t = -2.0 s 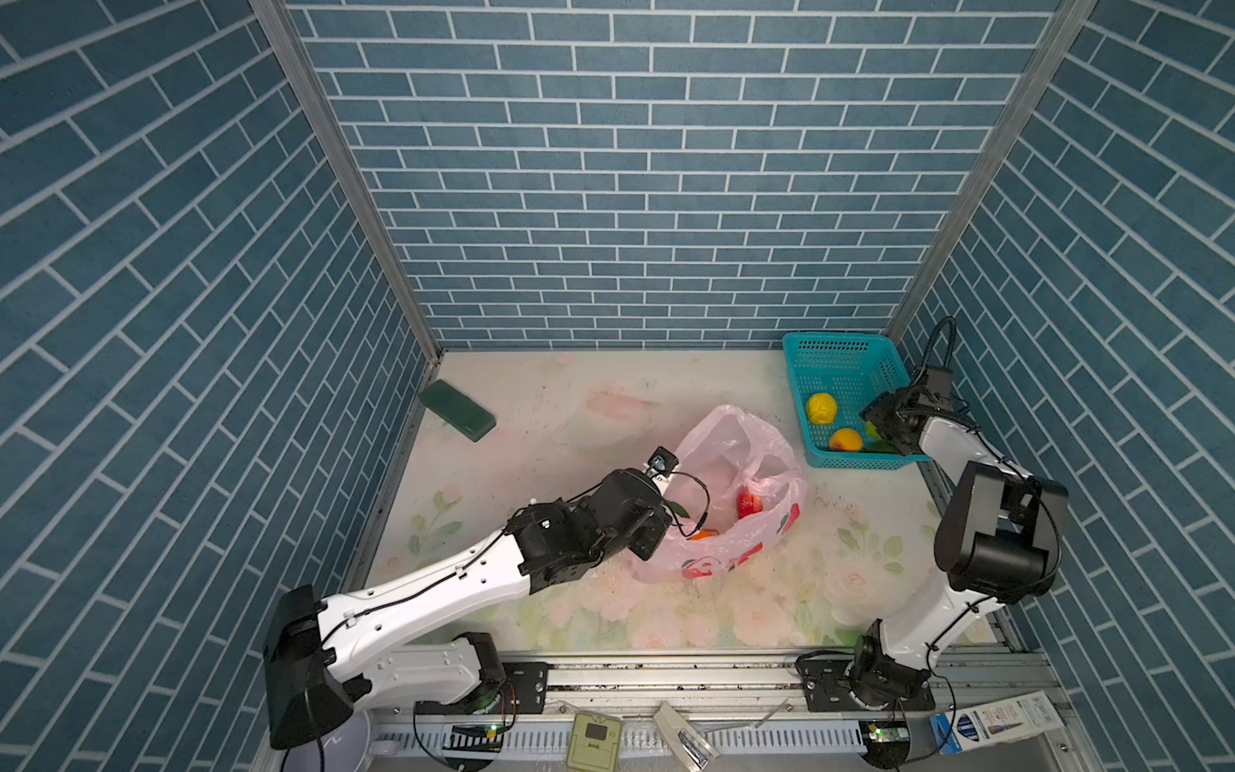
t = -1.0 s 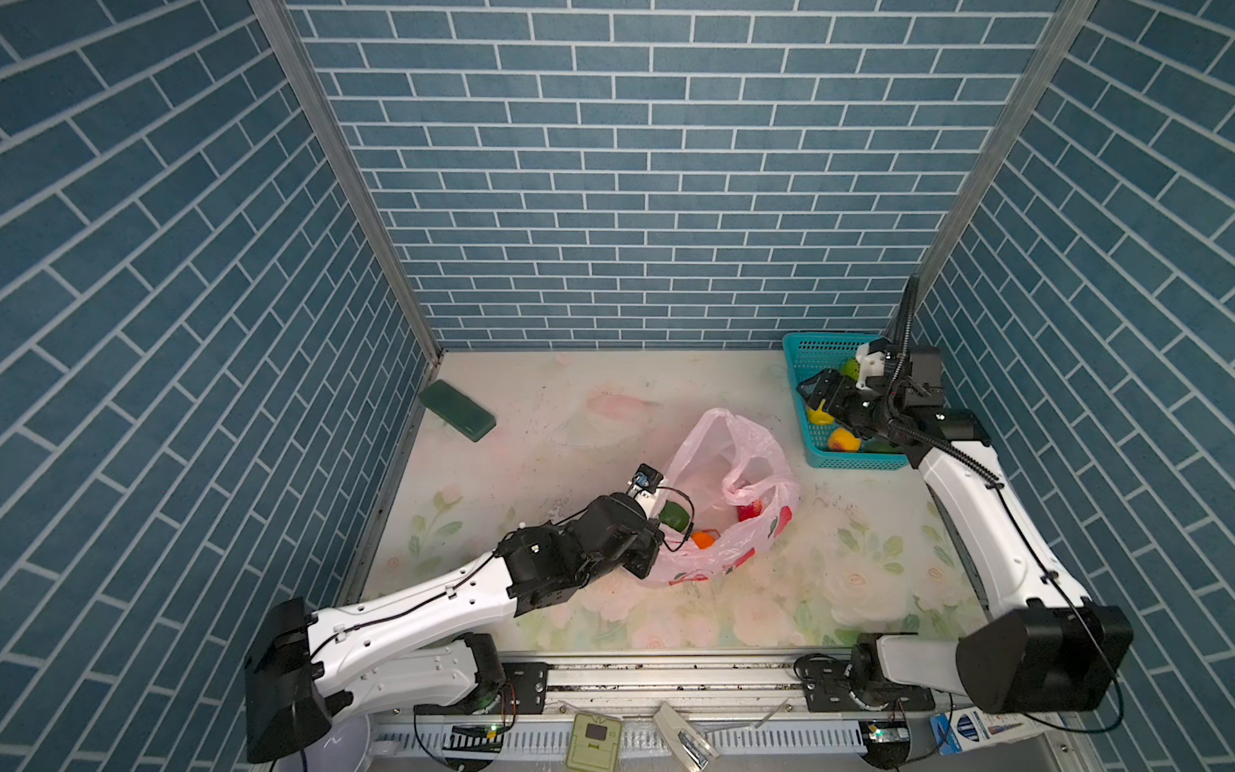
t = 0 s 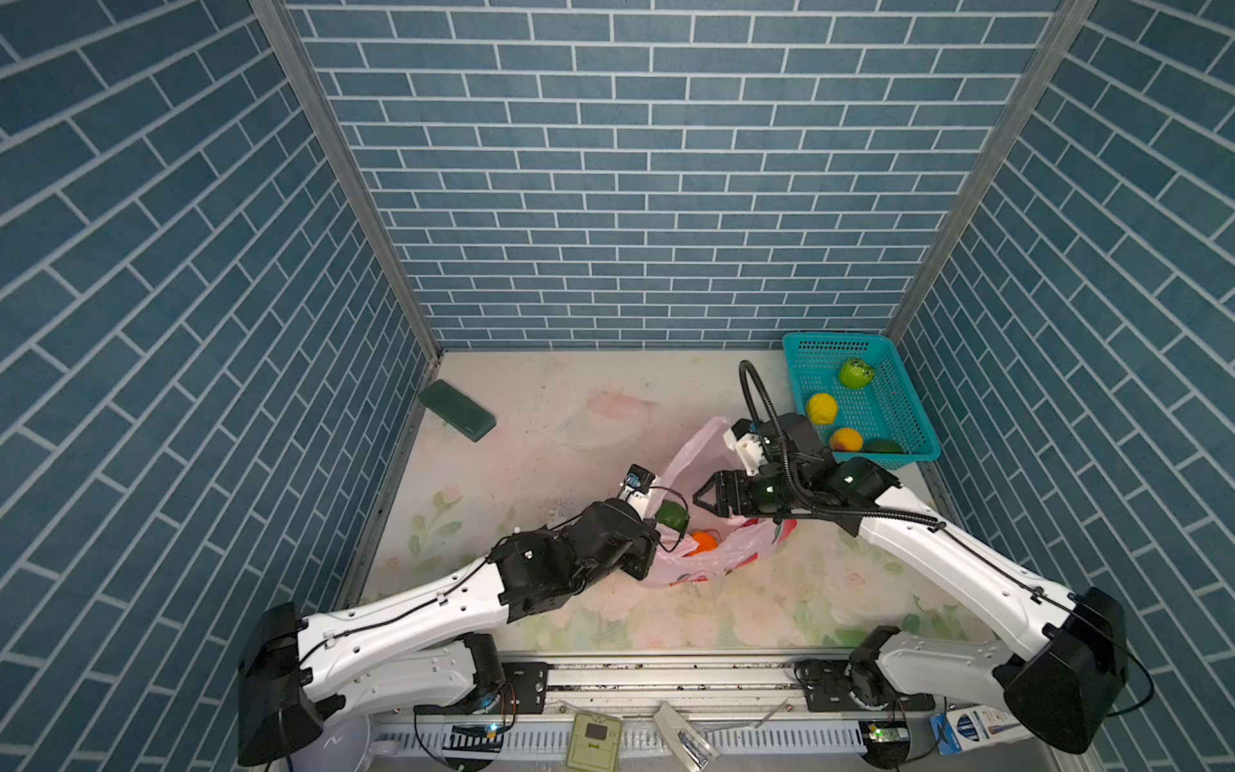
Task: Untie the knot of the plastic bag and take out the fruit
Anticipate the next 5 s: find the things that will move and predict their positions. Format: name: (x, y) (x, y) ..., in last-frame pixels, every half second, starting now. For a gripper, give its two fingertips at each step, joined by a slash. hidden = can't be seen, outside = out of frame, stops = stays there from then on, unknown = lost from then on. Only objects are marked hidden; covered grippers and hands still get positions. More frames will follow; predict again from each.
pink plastic bag: (720, 506) (710, 529) (712, 542) (716, 542) (716, 538) (716, 529) (718, 527) (722, 523) (720, 515) stops
orange tangerine: (702, 540) (694, 547) (693, 550) hidden hidden (691, 548) (695, 544) (704, 535) (710, 504) (708, 485) (711, 436)
robot's left gripper: (655, 524)/(656, 525) (669, 559)/(669, 559) (655, 581)/(656, 581) (655, 582)/(655, 582) (655, 571)/(656, 572) (659, 555)/(660, 555) stops
robot's right gripper: (694, 500)/(724, 500) (691, 581)/(721, 571) (683, 576)/(718, 568) (680, 556)/(718, 555) (687, 555)/(714, 554) (684, 555)/(709, 553) (687, 558)/(711, 554) (693, 547)/(716, 542) (697, 521)/(720, 516) (695, 492)/(718, 490) (690, 451)/(711, 453)

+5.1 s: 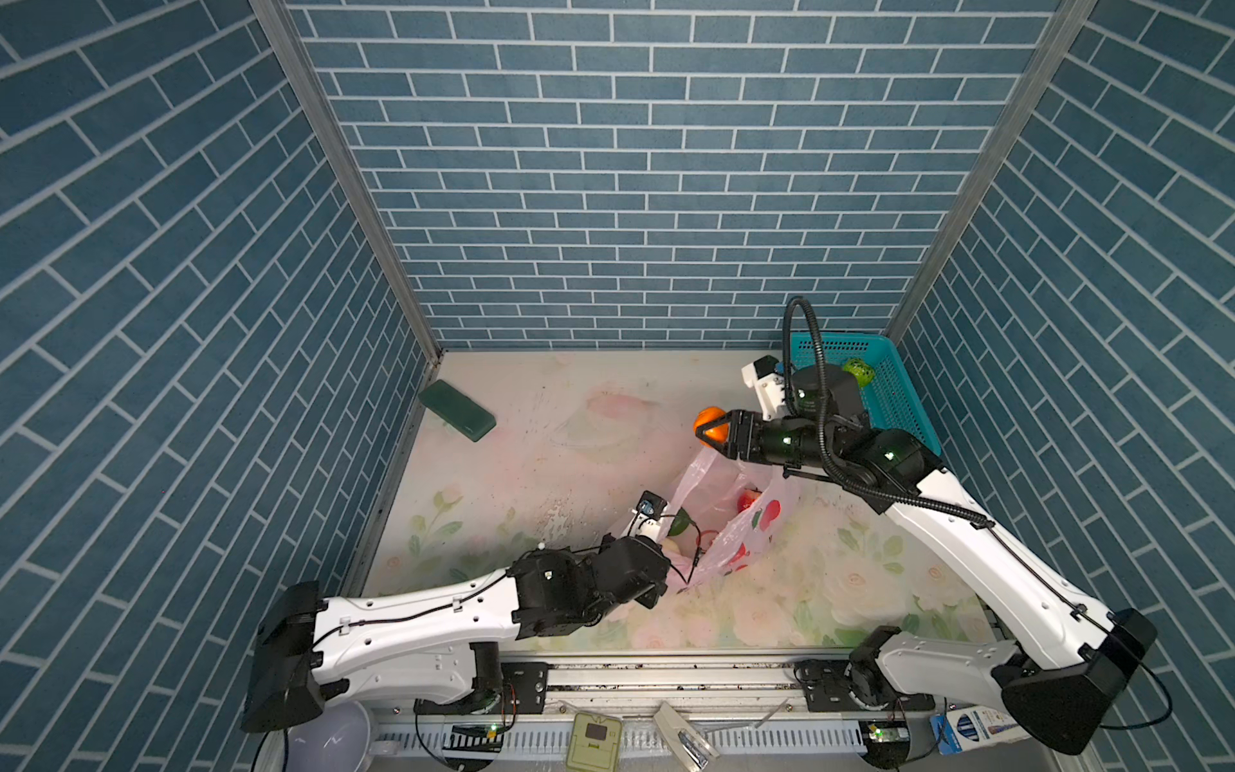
orange tangerine: (712, 425) (747, 376) (820, 376) (853, 409) (861, 423) (853, 417) hidden (853, 417) stops
robot's right gripper: (698, 431)/(719, 435) (736, 376)/(754, 386) (815, 370)/(833, 386) (838, 393)/(862, 413) (837, 388)/(867, 410) (767, 382)/(800, 396) (698, 439)/(730, 436) (691, 524)/(721, 513) (688, 543)/(714, 525) (679, 568)/(704, 550) (651, 539)/(689, 525)

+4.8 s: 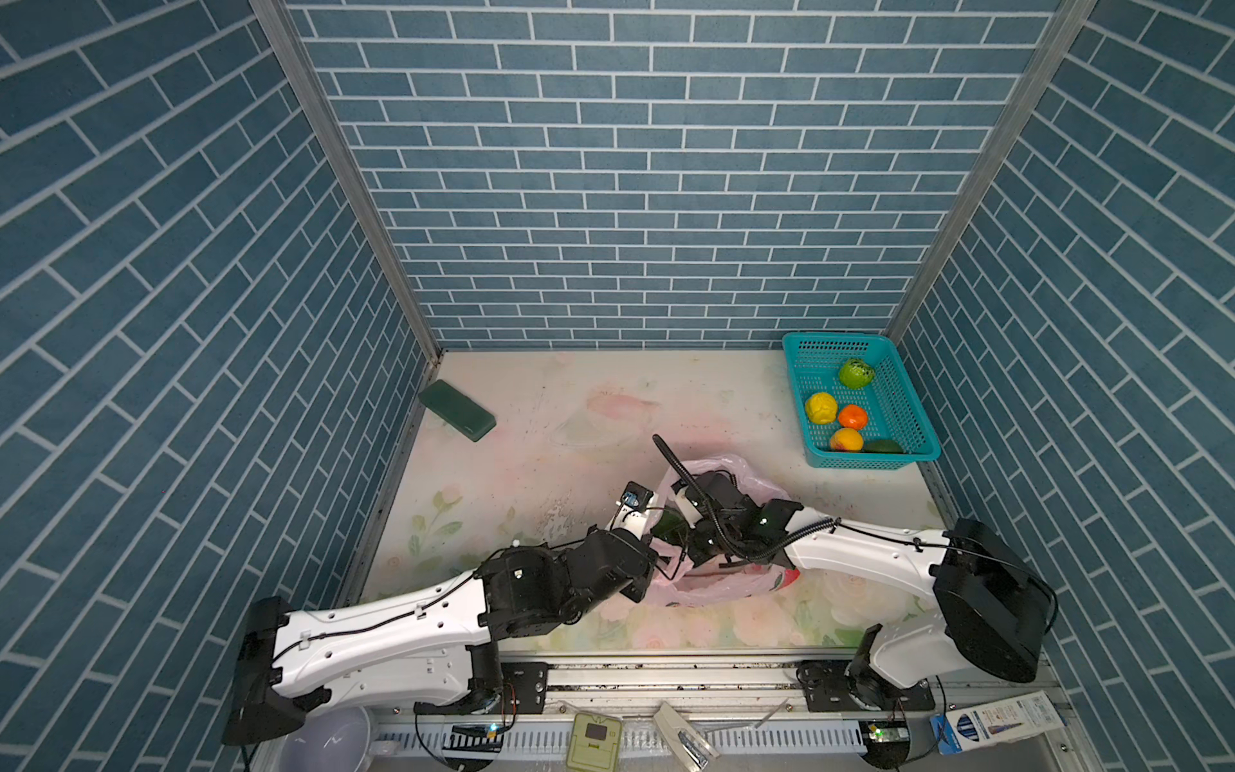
pale cream pear: hidden hidden hidden hidden (668, 529) (680, 528) (713, 502) (757, 462) (822, 419) (853, 386) (834, 392)
robot's right gripper: (656, 552)/(691, 534) (645, 537)/(683, 525) (635, 566)/(673, 551) (636, 566)/(661, 555) (654, 536)/(681, 529) (665, 530)/(692, 524) (673, 534)/(699, 527) (726, 463)/(752, 466) (806, 406)/(832, 419) (840, 371)/(863, 384) (838, 367)/(872, 385)

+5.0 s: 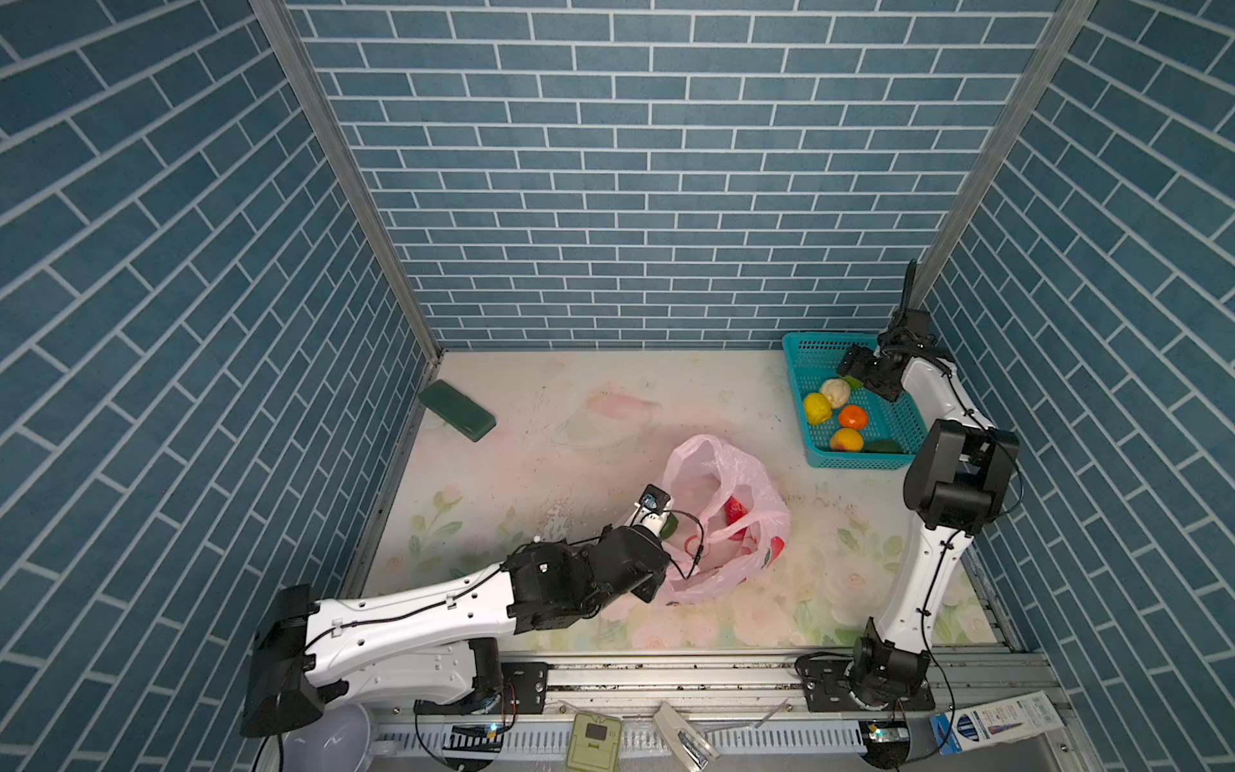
pink plastic bag: (718, 521) (718, 521) (717, 521) (713, 519) (706, 519) (701, 530) (699, 533) (697, 528) (692, 522) stops
robot's left gripper: (659, 542)/(660, 542) (655, 542)/(655, 542) (650, 542)/(651, 543) (643, 543)/(644, 544) stops
robot's right gripper: (838, 367)/(872, 385) (822, 370)/(858, 387) (744, 429)/(779, 435) (677, 499)/(708, 493) (659, 537)/(688, 527) (668, 593)/(695, 577) (643, 561)/(682, 547) (635, 528)/(677, 522) (627, 518)/(662, 513) (634, 509)/(666, 506) (644, 509)/(676, 505)

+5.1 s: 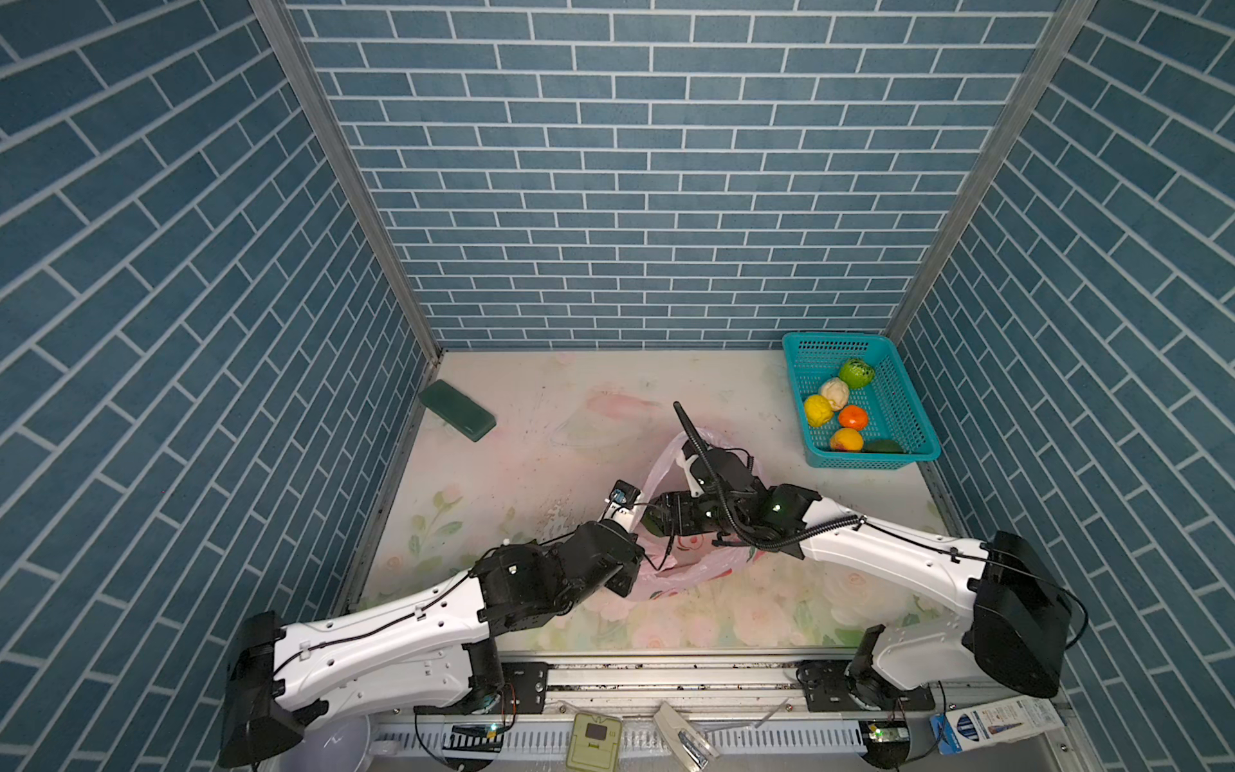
pink plastic bag: (695, 517) (702, 515) (709, 514) (716, 512) (718, 513) (720, 513) (720, 513) (723, 512) stops
dark green avocado: (660, 515) (679, 523) (746, 468) (817, 426) (858, 414) (876, 420) (876, 423) hidden (872, 425) stops
robot's left gripper: (636, 538)/(636, 539) (639, 535)/(639, 535) (647, 532)/(648, 533) (661, 533)/(662, 534) (662, 535)/(663, 536) (661, 534)/(662, 534) (662, 534)/(663, 534) (667, 529)/(668, 529) stops
robot's right gripper: (649, 513)/(680, 510) (670, 520)/(703, 516) (733, 461)/(764, 470) (815, 409)/(842, 430) (851, 392)/(878, 412) (861, 395)/(899, 416) (844, 384)/(884, 404) (748, 436)/(786, 446) (694, 501)/(730, 506) (655, 512)/(690, 518) (700, 478)/(741, 486)

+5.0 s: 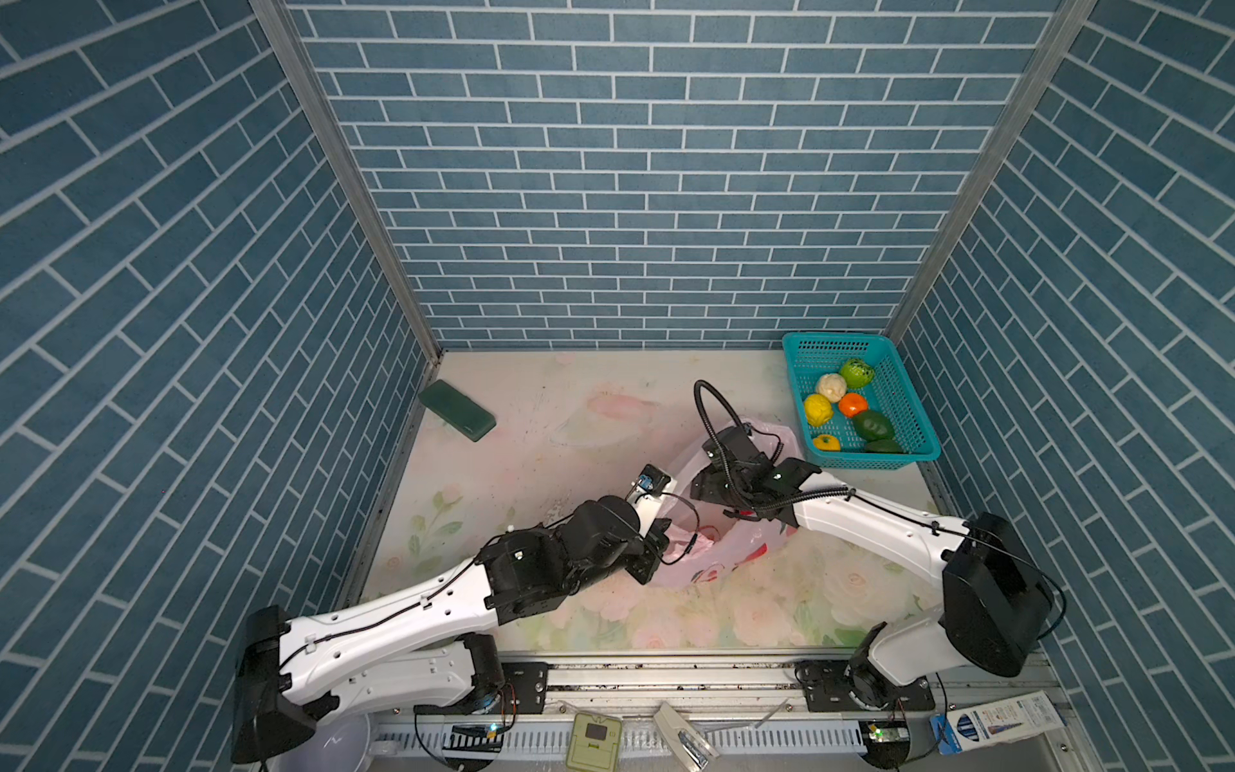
pink plastic bag: (728, 508) (749, 521) (764, 556) (776, 558) (784, 555) (782, 551) (778, 549) (772, 545) (762, 545) (757, 556) (775, 556)
robot's left gripper: (669, 522)/(670, 523) (689, 540)/(690, 540) (727, 585)/(727, 586) (734, 598)/(735, 599) (742, 590)/(742, 591) (741, 588)/(741, 589) (740, 587)/(741, 588) (718, 567)/(719, 568) (700, 565)/(701, 566) (677, 580)/(678, 581) (709, 580)/(709, 580)
robot's right gripper: (695, 479)/(735, 487) (740, 505)/(783, 517) (760, 527)/(801, 546) (780, 541)/(823, 566) (790, 522)/(838, 547) (758, 514)/(799, 536) (753, 510)/(792, 532) (747, 520)/(788, 540) (728, 562)/(769, 573) (725, 585)/(768, 590) (765, 546)/(814, 566)

